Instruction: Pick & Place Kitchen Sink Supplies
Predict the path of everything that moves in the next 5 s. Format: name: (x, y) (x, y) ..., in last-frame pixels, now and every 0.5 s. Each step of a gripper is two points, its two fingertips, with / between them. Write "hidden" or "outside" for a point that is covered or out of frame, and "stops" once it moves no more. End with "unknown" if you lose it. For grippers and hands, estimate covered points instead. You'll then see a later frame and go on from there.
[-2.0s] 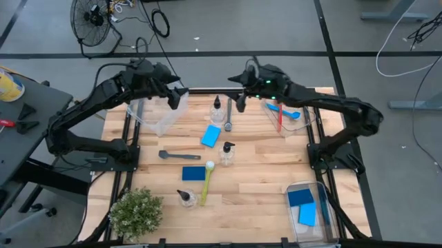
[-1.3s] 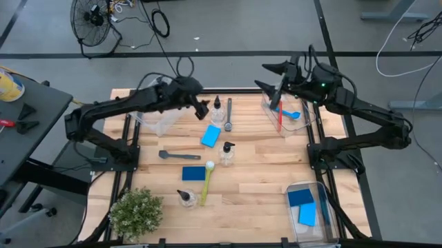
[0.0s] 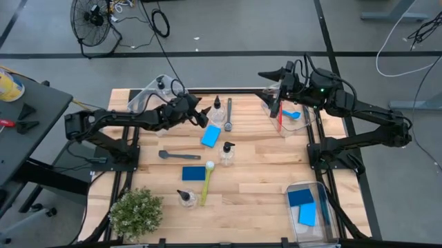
clear round soap dispenser with black pump: (218, 112) (218, 112) (218, 112) (218, 112) (218, 112) (218, 111) (217, 110) (216, 104) (214, 96) (202, 87) (185, 81)
robot's left gripper: (203, 99)/(212, 108) (210, 100)/(218, 109) (213, 100)/(221, 109) (214, 100)/(222, 108) (213, 95)/(221, 103) (215, 97)/(222, 104) (216, 99)/(220, 103) (217, 98)/(220, 102) (216, 86)/(220, 90) (198, 73)/(203, 77) (179, 69)/(184, 74)

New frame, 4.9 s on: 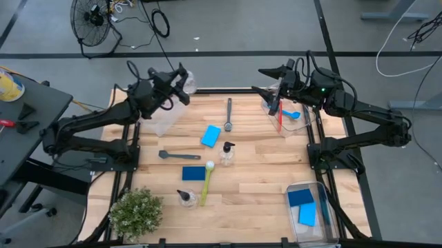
clear round soap dispenser with black pump: (186, 80) (177, 84) (175, 89) (172, 94) (169, 100) (166, 107) stops
robot's left gripper: (182, 69)/(187, 73) (173, 73)/(179, 77) (169, 75)/(175, 78) (172, 83)/(178, 86) (171, 90)/(177, 92) (173, 92)/(180, 96) (172, 91)/(184, 98) (173, 76)/(187, 84) (186, 81)/(197, 93) (197, 100)/(204, 115) (196, 103)/(203, 118)
robot's right gripper: (252, 86)/(258, 70) (249, 88)/(255, 72) (248, 88)/(254, 72) (248, 88)/(255, 72) (248, 87)/(255, 72) (249, 85)/(255, 69) (249, 85)/(255, 70) (248, 86)/(255, 70) (248, 107)/(250, 92) (249, 128)/(248, 113) (244, 145)/(243, 130)

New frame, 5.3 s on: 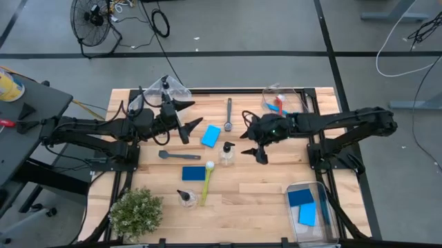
clear square soap dispenser with black pump: (227, 154) (227, 154) (227, 154) (227, 154) (227, 154) (227, 154) (227, 154) (226, 154) (224, 154) (220, 142) (217, 131)
robot's right gripper: (241, 153)/(240, 138) (235, 153)/(235, 139) (233, 153)/(233, 139) (228, 152)/(229, 138) (228, 152)/(228, 138) (228, 153)/(227, 139) (221, 154)/(221, 140) (221, 152)/(221, 143) (219, 148)/(219, 142) (208, 139)/(208, 133) (208, 125)/(209, 119)

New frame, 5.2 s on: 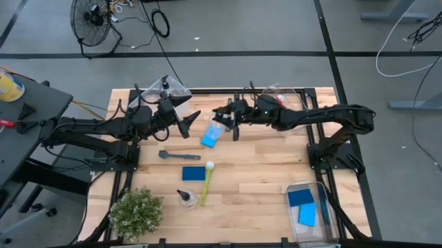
clear square soap dispenser with black pump: (215, 127) (223, 113) (222, 113) (217, 114) (211, 122) (205, 124) (199, 125) stops
robot's left gripper: (192, 96)/(201, 111) (194, 97)/(202, 111) (194, 98)/(201, 112) (193, 97)/(201, 111) (193, 97)/(201, 111) (189, 94)/(197, 108) (180, 90)/(188, 104) stops
robot's right gripper: (213, 118)/(213, 111) (222, 105)/(223, 99) (220, 104)/(221, 98) (213, 105)/(215, 99) (205, 112)/(206, 107) (202, 121)/(202, 115) (189, 116)/(189, 110) (186, 120)/(186, 115) (186, 122)/(187, 115) (186, 120)/(188, 108) (193, 125)/(194, 112)

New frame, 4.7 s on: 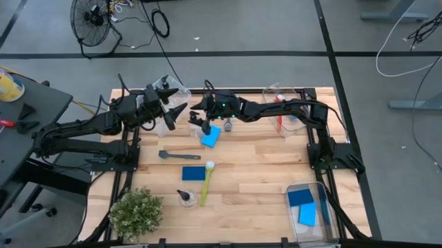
clear square soap dispenser with black pump: (196, 125) (196, 125) (196, 125) (196, 125) (196, 125) (196, 125) (196, 125) (197, 125) (197, 124) (198, 123) (191, 108)
robot's left gripper: (179, 89)/(188, 103) (179, 89)/(188, 103) (179, 91)/(188, 104) (181, 99)/(188, 113) (182, 112)/(189, 126) (187, 113)/(194, 126) (191, 112)/(197, 125) (195, 112)/(201, 123) (196, 115)/(200, 121) (199, 112)/(202, 118) (190, 94)/(193, 101)
robot's right gripper: (189, 121)/(191, 109) (201, 127)/(202, 114) (224, 129)/(224, 115) (241, 128)/(242, 113) (248, 119)/(251, 103) (248, 120)/(250, 104) (247, 119)/(250, 103) (247, 118)/(250, 102) stops

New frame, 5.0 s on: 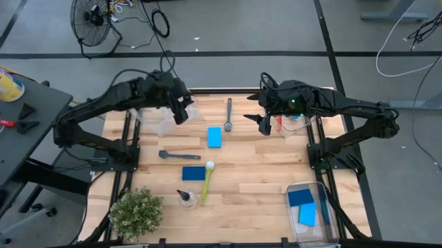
clear square soap dispenser with black pump: (191, 108) (175, 102) (154, 102) (142, 104) (144, 110) (147, 111) stops
robot's left gripper: (190, 94)/(193, 101) (171, 91)/(174, 98) (141, 84)/(146, 90) (134, 91)/(139, 97) (140, 96)/(146, 100) (142, 96)/(148, 99) (143, 92)/(149, 95) (150, 88)/(156, 91) (151, 88)/(158, 91) (152, 86)/(159, 89) (158, 82)/(168, 87)
robot's right gripper: (244, 116)/(248, 99) (243, 114)/(246, 97) (240, 111)/(244, 94) (239, 110)/(243, 93) (239, 108)/(244, 91) (239, 107)/(243, 90) stops

